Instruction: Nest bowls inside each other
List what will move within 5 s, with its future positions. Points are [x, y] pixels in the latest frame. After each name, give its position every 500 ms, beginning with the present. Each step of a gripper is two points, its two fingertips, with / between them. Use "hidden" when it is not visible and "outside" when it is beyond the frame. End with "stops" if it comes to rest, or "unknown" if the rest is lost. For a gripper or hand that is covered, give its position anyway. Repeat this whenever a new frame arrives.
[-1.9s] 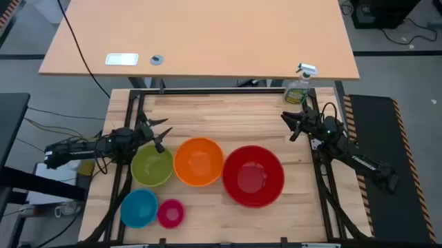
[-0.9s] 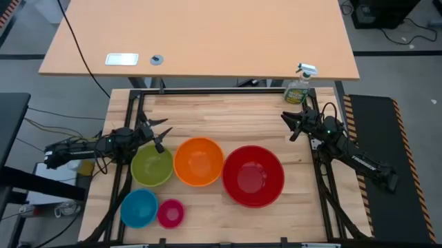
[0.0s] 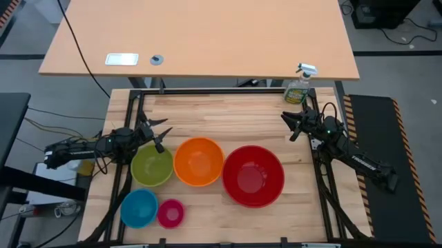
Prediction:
orange bowl: [199, 162] [199, 162] [199, 162] [199, 162] [199, 162] [199, 162] [199, 162] [199, 162] [201, 158] [206, 150] [224, 154]
robot's left gripper: [168, 120]/[172, 128] [148, 106]/[151, 113] [147, 95]/[149, 101] [161, 85]/[164, 89] [160, 84]/[162, 87] [157, 80]/[159, 82] [165, 86]/[167, 89] [177, 114]/[182, 118] [173, 126]/[181, 133] [171, 128]/[180, 136] [169, 129]/[177, 136]
robot's right gripper: [281, 115]/[283, 113] [281, 115]/[283, 113] [282, 110]/[283, 108] [265, 86]/[265, 84] [253, 73]/[252, 70] [221, 102]/[222, 100] [213, 127]/[214, 122] [208, 142]/[210, 134] [211, 143]/[212, 138] [214, 134]/[214, 134] [212, 120]/[212, 119]

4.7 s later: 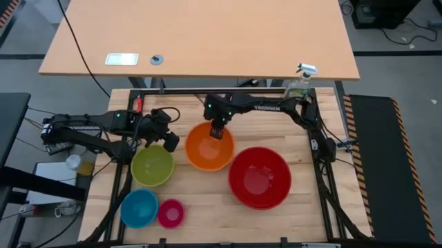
orange bowl: [209, 146] [233, 159] [257, 171] [266, 177] stops
green bowl: [153, 165] [153, 165] [153, 165] [153, 165] [153, 165] [153, 165] [153, 165] [152, 166] [156, 167] [177, 165] [178, 165]
robot's left gripper: [170, 130]/[179, 137] [168, 128]/[176, 136] [166, 135]/[173, 143] [160, 147]/[162, 159] [161, 144]/[161, 155] [156, 142]/[155, 153] [155, 143]/[156, 154] [159, 144]/[161, 150] [162, 146]/[165, 151] [174, 143]/[178, 147] [175, 143]/[182, 150]
robot's right gripper: [213, 126]/[213, 126] [223, 125]/[223, 124] [251, 150]/[250, 149] [255, 158]/[253, 154] [257, 153]/[255, 146] [260, 142]/[259, 135] [259, 143]/[258, 137] [263, 153]/[262, 147] [256, 146]/[256, 139] [245, 138]/[245, 131] [214, 145]/[215, 139]

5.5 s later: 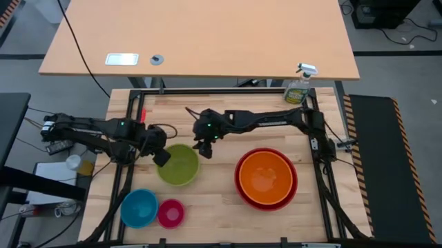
green bowl: [178, 165] [179, 165] [195, 161] [222, 158] [251, 158] [271, 167] [273, 176] [271, 177] stops
robot's left gripper: [158, 151]/[164, 157] [156, 158]/[162, 164] [159, 157]/[165, 163] [154, 167]/[158, 177] [157, 169]/[157, 180] [156, 172]/[154, 184] [151, 181]/[146, 193] [149, 187]/[145, 199] [148, 189]/[145, 201] [148, 191]/[145, 203] [147, 194]/[146, 201]
robot's right gripper: [193, 148]/[194, 141] [191, 155]/[192, 146] [199, 142]/[199, 142] [211, 128]/[211, 127] [246, 137]/[246, 136] [264, 147]/[264, 146] [266, 157]/[264, 154] [264, 144]/[262, 137] [261, 138]/[260, 131] stops

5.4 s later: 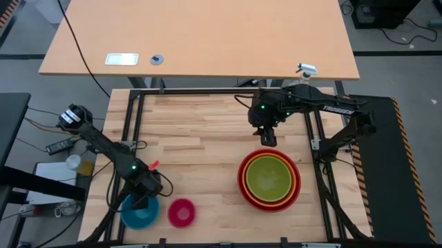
blue bowl: [139, 210] [159, 182] [178, 150] [189, 134] [194, 126] [204, 129] [214, 133] [240, 146] [262, 163] [268, 169] [271, 173]
robot's left gripper: [141, 193]/[141, 194] [148, 174]/[148, 174] [167, 148]/[168, 148] [180, 137]/[181, 137] [186, 130]/[186, 129] [185, 129]/[190, 127] [187, 131]/[195, 131] [176, 127]/[182, 132] [178, 143]/[180, 150] [178, 164]/[181, 172] [180, 177]/[185, 184]
robot's right gripper: [254, 135]/[253, 128] [224, 135]/[225, 128] [197, 129]/[199, 122] [195, 122]/[199, 113] [199, 118]/[202, 112] [201, 116]/[202, 114] [212, 120]/[212, 119] [239, 131]/[239, 130] [262, 152]/[262, 151] [274, 160]/[274, 158] [272, 156]/[273, 149]

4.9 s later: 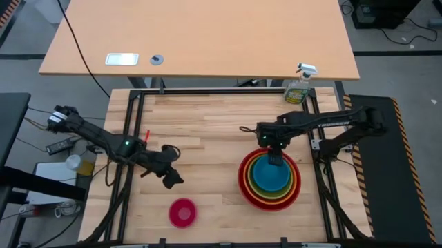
small pink bowl: [182, 213] [182, 213] [182, 213] [182, 213] [183, 212] [186, 206] [199, 184] [209, 167] [212, 149] [213, 138] [214, 136]
robot's left gripper: [178, 174]/[184, 181] [178, 187]/[184, 197] [176, 194]/[183, 204] [174, 195]/[180, 205] [173, 196]/[180, 205] [180, 202]/[180, 202] [193, 180]/[193, 180] [201, 168]/[202, 168] [203, 141]/[204, 141] [204, 134]/[204, 134] [207, 131]/[207, 131]
robot's right gripper: [270, 157]/[271, 150] [277, 159]/[277, 152] [274, 160]/[275, 153] [275, 161]/[277, 153] [269, 156]/[271, 148] [263, 156]/[264, 148] [240, 161]/[242, 153] [231, 150]/[236, 137] [229, 129]/[237, 119] [224, 132]/[231, 121] [219, 135]/[225, 125]

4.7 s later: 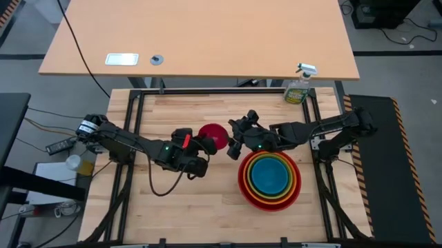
small pink bowl: [213, 137] [215, 136] [223, 141] [254, 157] [269, 173] stops
robot's left gripper: [205, 133]/[205, 133] [207, 130]/[207, 130] [208, 130]/[217, 132] [212, 142]/[222, 149] [193, 144]/[202, 153] [171, 133]/[180, 142] [163, 131]/[170, 137] [154, 122]/[157, 124] [158, 127]/[160, 127] [166, 135]/[166, 135] [166, 135]/[166, 135]
robot's right gripper: [222, 134]/[229, 122] [219, 132]/[223, 125] [223, 131]/[225, 128] [251, 146]/[251, 145] [266, 166]/[266, 164] [270, 166]/[269, 158] [272, 155]/[273, 148] [277, 132]/[278, 129] [280, 133]/[280, 131] [280, 133]/[279, 131] [282, 114]/[283, 113]

